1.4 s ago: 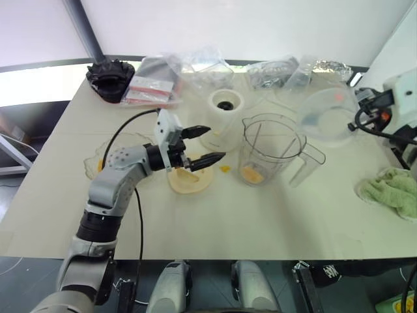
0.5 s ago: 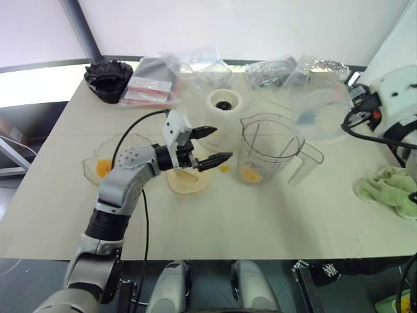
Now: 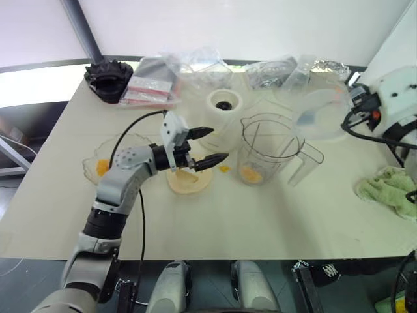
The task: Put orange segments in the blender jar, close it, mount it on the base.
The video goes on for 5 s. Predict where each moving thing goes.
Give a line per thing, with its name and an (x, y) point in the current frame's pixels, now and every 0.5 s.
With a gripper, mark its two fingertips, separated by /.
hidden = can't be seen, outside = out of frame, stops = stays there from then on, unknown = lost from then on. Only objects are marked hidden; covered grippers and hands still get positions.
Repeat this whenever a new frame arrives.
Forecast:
translucent plastic measuring cup: (323, 115) (334, 125) (345, 135) (348, 148) (345, 152) (342, 155) stops
left gripper: (229, 154)/(214, 130) (229, 152)/(214, 128) (228, 151)/(213, 125) (226, 150)/(211, 125) (224, 153)/(208, 128) (222, 154)/(206, 130) (216, 157)/(203, 132) (211, 159)/(199, 134) (211, 155)/(198, 129) (211, 152)/(198, 126) (212, 149)/(197, 123)
right gripper: (345, 122)/(350, 112) (354, 132)/(359, 124) (363, 141)/(368, 136) (363, 153)/(369, 150) (359, 161)/(365, 157) (349, 169)/(362, 165) (328, 174)/(345, 174) (308, 179)/(328, 183) (304, 175)/(321, 177) (303, 169)/(316, 168) (302, 162)/(311, 160)

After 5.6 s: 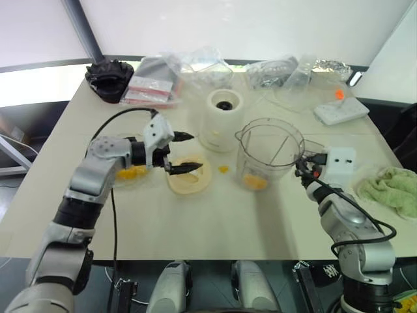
clear blender jar: (269, 154) (259, 154) (259, 153) (255, 154) (256, 154) (259, 157) (261, 156) (263, 154) (260, 154) (256, 154) (249, 160)
beige blender lid: (189, 175) (189, 175) (189, 175) (189, 175) (189, 175) (189, 175) (201, 159) (198, 138) (217, 118) (248, 108) (268, 129)
orange segment: (255, 182) (246, 182) (246, 181) (242, 183) (243, 183) (246, 185) (247, 185) (250, 183) (248, 182) (244, 182) (237, 187)
left gripper: (203, 164)/(195, 137) (192, 177)/(196, 151) (186, 174)/(192, 153) (186, 172)/(192, 156) (188, 178)/(194, 162) (192, 176)/(195, 168) (204, 161)/(206, 154) (200, 139)/(203, 132) (219, 120)/(222, 110) (250, 111)/(254, 100) (271, 133)/(275, 122)
right gripper: (298, 161)/(304, 158) (289, 160)/(295, 157) (289, 160)/(295, 157) (285, 160)/(291, 157) (285, 161)/(292, 158) (287, 164)/(293, 161) (289, 162)/(295, 159) (291, 160)/(298, 157) (288, 159)/(295, 156) (284, 159)/(290, 156) (277, 164)/(283, 162)

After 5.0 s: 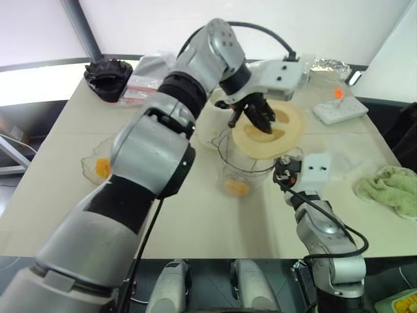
clear blender jar: (249, 160) (250, 160) (251, 162) (250, 163) (250, 164) (252, 163) (251, 163) (248, 163) (249, 165) (251, 167) (251, 168)
beige blender lid: (268, 129) (259, 136) (259, 142) (250, 152) (251, 153) (252, 151) (252, 151) (248, 155) (249, 157) (251, 158) (252, 159)
orange segment: (237, 187) (238, 188) (238, 190) (238, 191) (237, 191) (239, 191) (238, 191) (236, 192) (238, 194) (239, 195) (240, 197)
left gripper: (271, 133)/(275, 122) (263, 141)/(268, 130) (263, 145)/(268, 135) (254, 156)/(259, 147) (255, 156)/(259, 146) (258, 154)/(261, 144) (258, 153)/(260, 144) (251, 158)/(255, 148) (253, 160)/(256, 151) (257, 160)/(259, 151) (259, 160)/(259, 151)
right gripper: (277, 164)/(283, 162) (278, 166)/(285, 163) (279, 169)/(285, 166) (278, 171)/(284, 168) (278, 171)/(284, 169) (279, 171)/(286, 168) (278, 170)/(285, 167) (275, 170)/(281, 167) (275, 172)/(282, 169) (277, 174)/(283, 171) (278, 175)/(284, 172)

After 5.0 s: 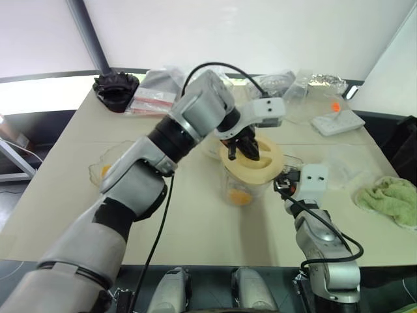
clear blender jar: (251, 168) (250, 168) (251, 164) (258, 160) (264, 156) (278, 140) (279, 62) (244, 48) (222, 60) (225, 61) (220, 62)
beige blender lid: (252, 159) (251, 159) (251, 156) (258, 149) (266, 141) (282, 123) (291, 21) (248, 5) (221, 18) (224, 20) (220, 21)
orange segment: (240, 197) (238, 196) (240, 194) (247, 189) (253, 185) (263, 170) (261, 102) (236, 83) (218, 90) (222, 93) (216, 94)
left gripper: (259, 160)/(259, 151) (258, 168)/(257, 145) (276, 150)/(268, 129) (248, 145)/(239, 125) (221, 141)/(210, 122) (203, 154)/(192, 136) (213, 176)/(201, 156) (211, 183)/(198, 164) (206, 186)/(191, 168) (207, 184)/(193, 164) (210, 184)/(196, 164)
right gripper: (278, 175)/(284, 172) (277, 174)/(283, 171) (279, 171)/(285, 168) (287, 165)/(294, 163) (295, 160)/(302, 157) (310, 145)/(317, 142) (319, 59)/(325, 54) (276, 32)/(283, 29) (252, 42)/(258, 39) (255, 45)/(262, 41) (251, 48)/(257, 45)

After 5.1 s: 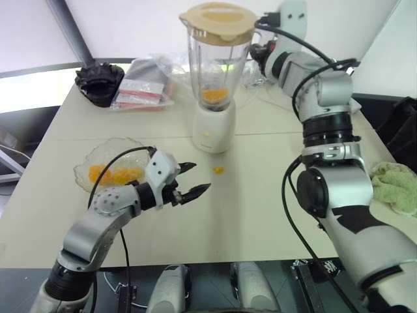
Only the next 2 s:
clear blender jar: (218, 63) (222, 62) (221, 71) stops
beige blender lid: (219, 22) (222, 22) (220, 37) stops
orange segment: (214, 95) (218, 93) (220, 102) stops
left gripper: (211, 184)/(197, 164) (214, 181)/(199, 162) (214, 180)/(199, 160) (213, 182)/(198, 162) (203, 186)/(188, 167)
right gripper: (250, 49)/(256, 46) (252, 48)/(259, 44) (251, 58)/(257, 55) (250, 64)/(265, 60) (263, 92)/(287, 83)

